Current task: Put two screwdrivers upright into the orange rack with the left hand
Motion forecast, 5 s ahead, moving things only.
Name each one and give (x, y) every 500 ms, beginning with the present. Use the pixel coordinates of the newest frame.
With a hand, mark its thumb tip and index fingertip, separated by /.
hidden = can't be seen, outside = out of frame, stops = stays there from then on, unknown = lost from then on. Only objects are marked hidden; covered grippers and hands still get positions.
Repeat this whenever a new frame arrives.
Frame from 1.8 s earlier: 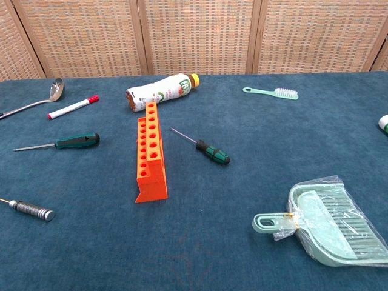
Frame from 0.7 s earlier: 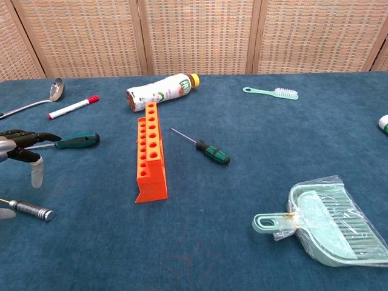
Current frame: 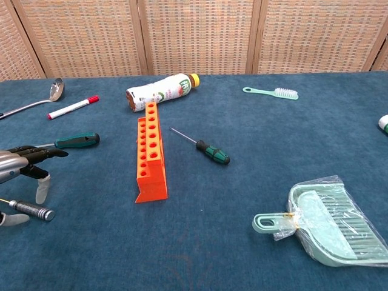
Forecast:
black and silver screwdriver: (27, 209) (29, 207) (32, 201) (32, 99) (52, 24) (130, 57) (141, 73) (145, 88) (146, 93) (149, 104) (152, 125)
left robot hand: (28, 218)/(39, 202) (37, 216)/(47, 206) (39, 209)/(48, 199) (29, 93)/(33, 88) (40, 4)/(41, 1) (120, 27)/(121, 8) (135, 52)/(135, 33) (141, 68)/(140, 51) (142, 73)/(142, 56) (145, 85)/(145, 69) (150, 109)/(151, 94)

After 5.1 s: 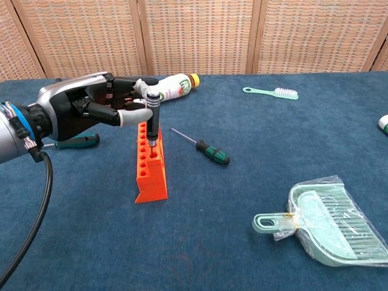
black and silver screwdriver: (153, 130) (153, 137) (155, 142) (154, 144) stops
left robot hand: (151, 113)/(152, 99) (153, 122)/(153, 107) (153, 130)/(153, 113) (152, 132)/(151, 116) (137, 133)/(152, 70) (78, 42)/(147, 64) (94, 55)/(150, 90) (104, 71)/(153, 107) (98, 60)/(152, 85) (76, 79)/(124, 68) (48, 124)/(72, 80)

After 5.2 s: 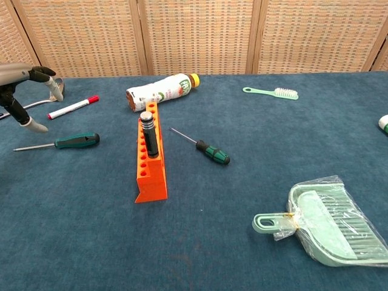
long teal and black screwdriver: (67, 142) (67, 142) (67, 142) (67, 142) (72, 134) (86, 85) (99, 23) (132, 42) (136, 49) (141, 53) (143, 60)
left robot hand: (47, 130)/(61, 100) (68, 143)/(76, 119) (78, 149)/(84, 129) (82, 147)/(87, 133) (86, 136)/(87, 121) (90, 78)/(88, 62) (92, 2)/(93, 0) (129, 13)/(127, 1) (133, 22)/(129, 7) (139, 27)/(134, 11) (142, 35)/(136, 19)

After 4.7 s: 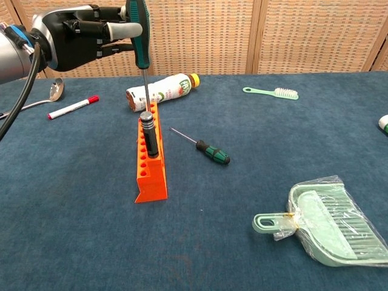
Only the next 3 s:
long teal and black screwdriver: (142, 55) (143, 63) (147, 92) (146, 106) (145, 110) stops
left robot hand: (141, 29)/(135, 13) (143, 39)/(137, 23) (146, 72)/(141, 55) (145, 89)/(140, 71) (145, 94)/(141, 76) (139, 90)/(145, 62) (68, 85)/(77, 31)

